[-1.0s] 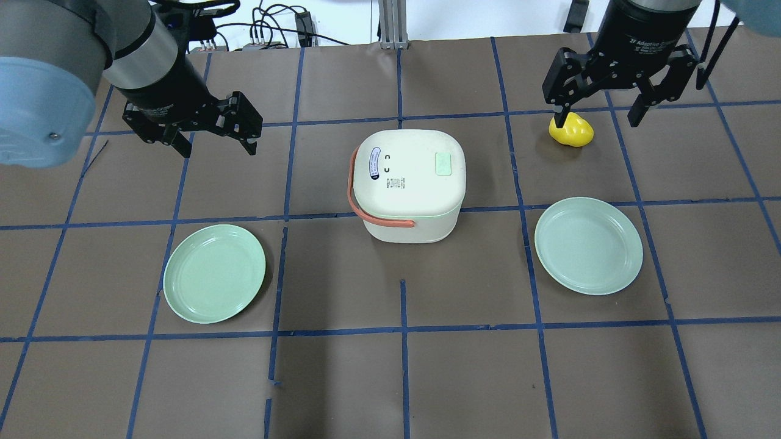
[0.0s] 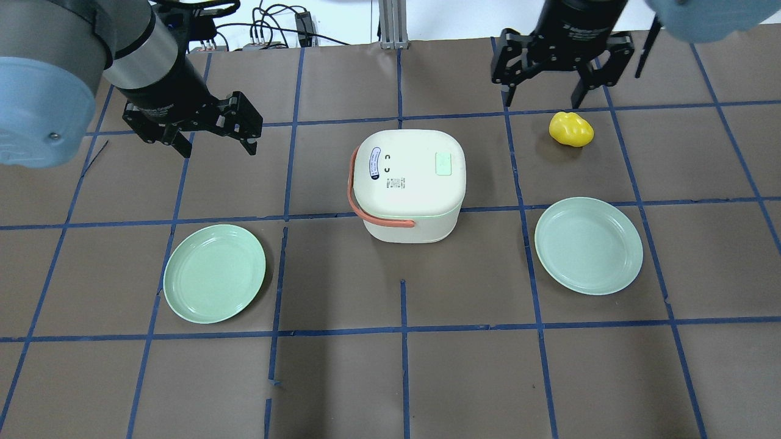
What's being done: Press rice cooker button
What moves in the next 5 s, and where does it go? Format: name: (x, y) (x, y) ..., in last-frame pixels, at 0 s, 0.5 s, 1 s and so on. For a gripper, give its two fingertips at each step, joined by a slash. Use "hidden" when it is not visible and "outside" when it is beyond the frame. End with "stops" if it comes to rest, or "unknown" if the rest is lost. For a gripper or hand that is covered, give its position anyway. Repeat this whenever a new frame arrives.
robot's right gripper: (507, 101)/(570, 103) (449, 120)/(478, 121) (448, 132)/(452, 133) (447, 149)/(451, 149) (447, 152)/(451, 152) (447, 156)/(450, 156) stops

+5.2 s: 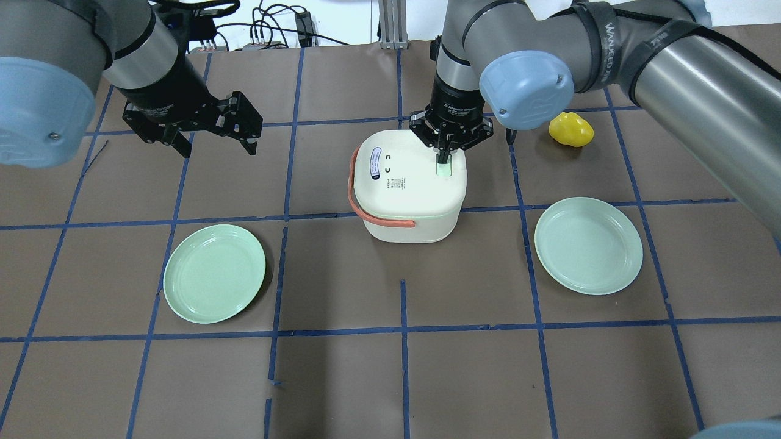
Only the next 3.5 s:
white rice cooker lid: (409, 173) (409, 171) (406, 159) (388, 152) (370, 144) (354, 138) stops
robot's right gripper: (443, 158)/(445, 158) (443, 156)/(446, 157) (439, 112)/(457, 113) (474, 42)/(534, 43) (530, 83)/(596, 79) (558, 111)/(625, 110) (552, 112)/(618, 111) (545, 117)/(610, 115)

